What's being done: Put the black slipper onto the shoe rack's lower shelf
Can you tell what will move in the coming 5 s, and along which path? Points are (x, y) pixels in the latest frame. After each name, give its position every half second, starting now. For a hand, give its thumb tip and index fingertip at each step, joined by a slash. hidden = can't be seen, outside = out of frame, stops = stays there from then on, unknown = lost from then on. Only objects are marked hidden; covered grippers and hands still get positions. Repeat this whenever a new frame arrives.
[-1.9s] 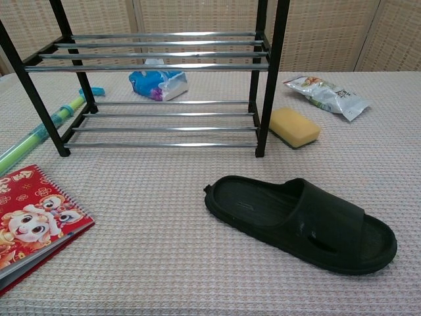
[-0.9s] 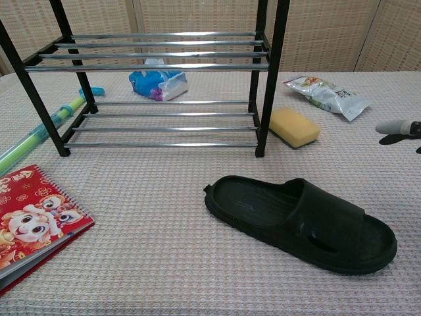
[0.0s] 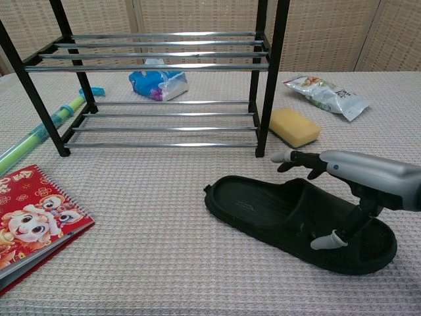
black slipper: (301, 224) (297, 223) (253, 216) (225, 220) (219, 222) (218, 223) (202, 223) (184, 224) (180, 225) stops
right robot hand: (312, 245)/(271, 158) (292, 239)/(248, 179) (260, 236)/(202, 189) (255, 240)/(174, 175) (281, 243)/(200, 168) (279, 234)/(207, 163) (253, 212)/(192, 148) (223, 196)/(167, 132) (205, 215)/(141, 166) (234, 220)/(164, 165) (235, 206)/(170, 144)

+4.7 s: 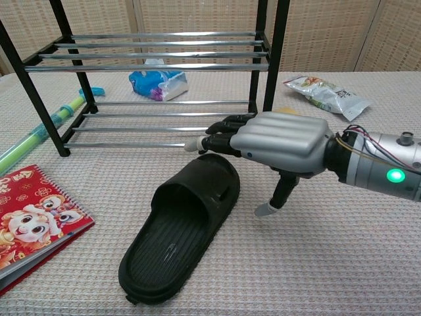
black slipper: (180, 225) (176, 224) (152, 217) (152, 217) (152, 217) (156, 218) (177, 224) stops
right robot hand: (256, 213)/(185, 147) (221, 202)/(160, 142) (187, 182)/(138, 124) (180, 209)/(121, 188) (175, 231)/(122, 226) (184, 228)/(136, 225) (206, 219)/(153, 215) (275, 178)/(220, 151) (420, 148)/(379, 97) outside outside
left robot hand: outside outside outside outside outside outside outside outside (0, 174)/(7, 119) (60, 223)/(143, 172) (107, 253)/(214, 232)

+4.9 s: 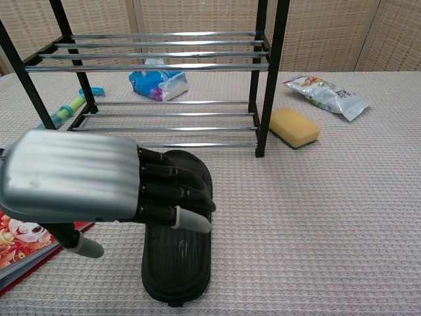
black slipper: (177, 224) (177, 224) (177, 224) (177, 224) (176, 226) (184, 232) (173, 225) (164, 208) (168, 171) (178, 138) (180, 122)
left robot hand: (103, 253)/(210, 229) (126, 250)/(231, 242) (141, 255)/(245, 254) (142, 252)/(237, 257) (142, 254)/(223, 261) (148, 263)/(230, 269) (134, 251)/(215, 252) (122, 233)/(204, 229) (127, 199)/(206, 190) (146, 164)/(214, 154) (153, 144)/(213, 136)

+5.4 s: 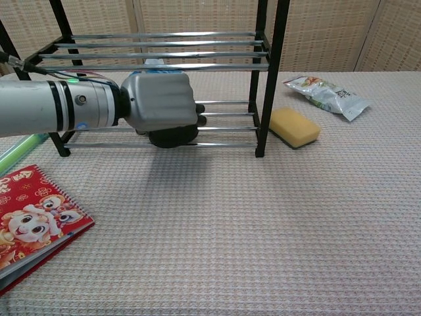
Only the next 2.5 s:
black slipper: (170, 110) (159, 118) (152, 123) (149, 122) (143, 121) (140, 120)
left robot hand: (146, 133)/(203, 122) (134, 137)/(190, 127) (128, 142)/(185, 131) (127, 147)/(183, 138) (116, 151)/(171, 139) (91, 168)/(155, 145)

